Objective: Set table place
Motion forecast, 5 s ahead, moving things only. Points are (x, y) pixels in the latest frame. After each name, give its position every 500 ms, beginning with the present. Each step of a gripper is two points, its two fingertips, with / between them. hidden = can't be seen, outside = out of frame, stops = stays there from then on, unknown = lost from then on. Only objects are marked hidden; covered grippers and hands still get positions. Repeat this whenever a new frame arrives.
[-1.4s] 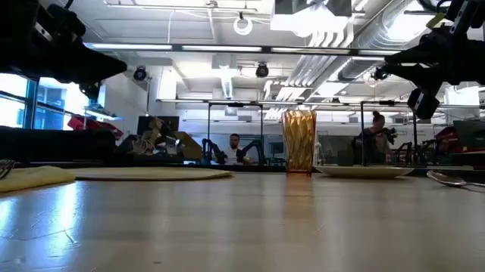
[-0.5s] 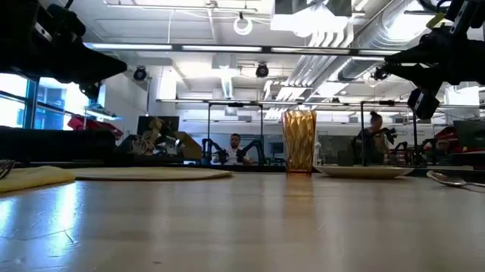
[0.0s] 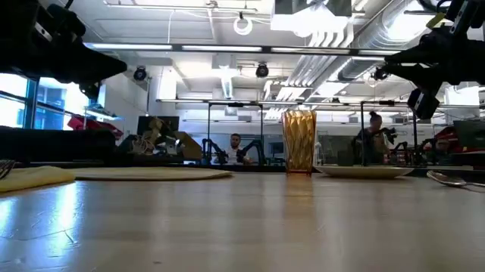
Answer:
silver fork: (5, 169) (5, 169) (5, 169) (5, 169) (5, 170) (5, 171) (90, 110) (176, 49) (256, 15) (274, 8) (272, 12)
left gripper: (127, 66)/(124, 69) (84, 86)/(83, 85) (42, 105)/(41, 101) (0, 125)/(0, 117) (0, 148)/(0, 144) (0, 172)/(0, 171) (88, 114)/(87, 116) (177, 56)/(175, 61) (254, 20)/(252, 26) (264, 4)/(262, 10) (262, 5)/(260, 9)
right gripper: (384, 59)/(382, 68) (384, 59)/(382, 68) (384, 59)/(382, 68) (384, 59)/(382, 68) (384, 59)/(382, 68) (384, 59)/(382, 68) (383, 59)/(379, 69) (381, 59)/(377, 70) (381, 36)/(378, 46) (342, 8)/(343, 25) (282, 9)/(291, 28)

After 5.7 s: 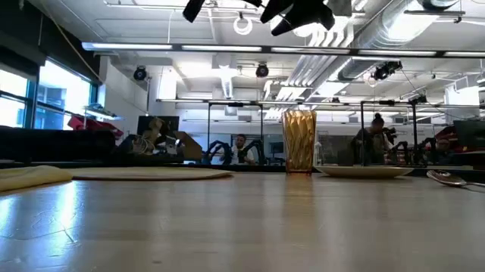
silver fork: (267, 9) hidden hidden (414, 162) (436, 168) (442, 184) (442, 188) stops
left gripper: (261, 2)/(258, 8) (259, 6)/(253, 13) (257, 9)/(249, 18) (258, 5)/(250, 16) (258, 3)/(250, 15) (258, 0)/(251, 12) (254, 3)/(247, 13) (224, 20)/(214, 31) (94, 59)/(88, 62) (0, 107)/(0, 103) (0, 144)/(4, 140)
right gripper: (261, 21)/(272, 34) (285, 43)/(293, 53) (309, 65)/(314, 72) (424, 115)/(429, 123) (477, 140)/(478, 146) (483, 160)/(468, 162) (452, 159)/(447, 160) (404, 165)/(412, 167) (377, 130)/(385, 133) (350, 95)/(357, 101) (350, 95)/(357, 101)

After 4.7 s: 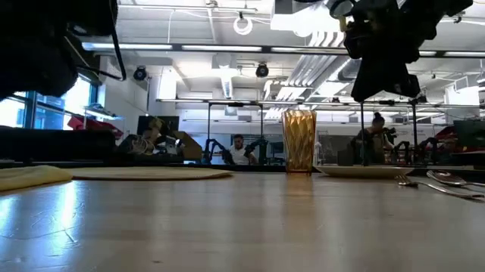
yellow cloth napkin: (29, 178) (28, 179) (27, 179) (29, 180) (30, 180) (30, 179) (31, 172) (89, 88) (155, 59) (180, 61) (183, 49)
left gripper: (0, 125)/(0, 121) (0, 156)/(7, 153) (2, 175)/(12, 172) (27, 150)/(34, 149) (20, 139)/(22, 137) (0, 163)/(4, 161) (20, 150)/(26, 149) outside outside outside outside
right gripper: (352, 96)/(358, 102) (350, 95)/(357, 101) (349, 94)/(355, 100) (348, 94)/(355, 100) (345, 94)/(352, 100) (345, 93)/(352, 99) (346, 92)/(352, 98) (327, 76)/(333, 83) (316, 67)/(321, 73) (321, 48)/(327, 56) (314, 6)/(320, 14)

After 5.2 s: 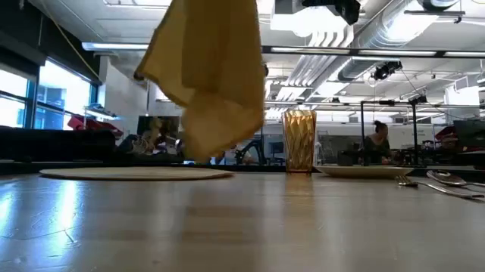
yellow cloth napkin: (208, 70) (236, 49) (218, 68) (222, 74) (226, 74) (221, 76) (220, 75) (220, 75) (217, 78) (159, 83) (182, 92)
right gripper: (302, 2)/(305, 6) (286, 2)/(290, 5) outside outside outside outside outside outside outside outside outside

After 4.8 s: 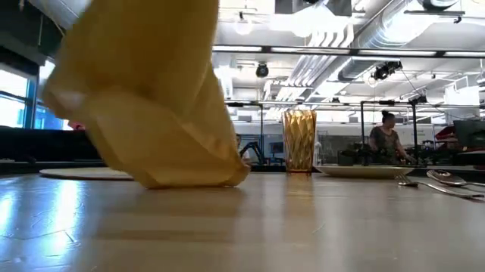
yellow cloth napkin: (149, 92) (231, 92) (172, 102) (134, 116) (171, 144) (171, 145) (164, 134) (199, 117) (252, 116) (239, 149) (232, 175)
left gripper: outside outside outside outside outside (194, 5)/(198, 5) outside outside outside outside (147, 64)/(151, 64)
right gripper: outside outside outside (247, 24)/(260, 47) (244, 63)/(253, 91) (206, 162)/(229, 166) (246, 98)/(260, 101) (270, 60)/(279, 62) outside outside (344, 112)/(349, 112)

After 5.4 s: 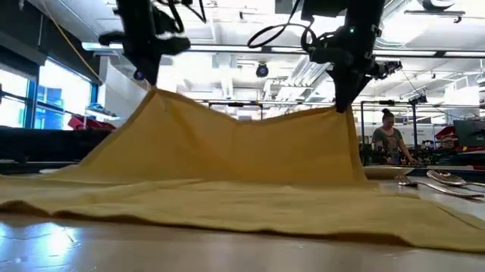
yellow cloth napkin: (233, 178) (254, 193) (257, 197) (259, 206) (248, 211) (244, 209) (239, 214) (235, 210) (231, 203) (227, 196) (242, 215)
left gripper: (152, 85)/(155, 85) (144, 96)/(156, 93) (87, 115)/(108, 107) (55, 188)/(74, 188) (94, 166)/(105, 166) (33, 167)/(47, 167) (65, 169)/(75, 168) outside outside outside (0, 113)/(0, 110)
right gripper: (338, 112)/(343, 112) (355, 114)/(360, 114) (367, 118)/(372, 118) (417, 132)/(423, 132) (474, 120)/(475, 120) (483, 113)/(483, 113) (483, 149)/(483, 149) outside outside outside outside

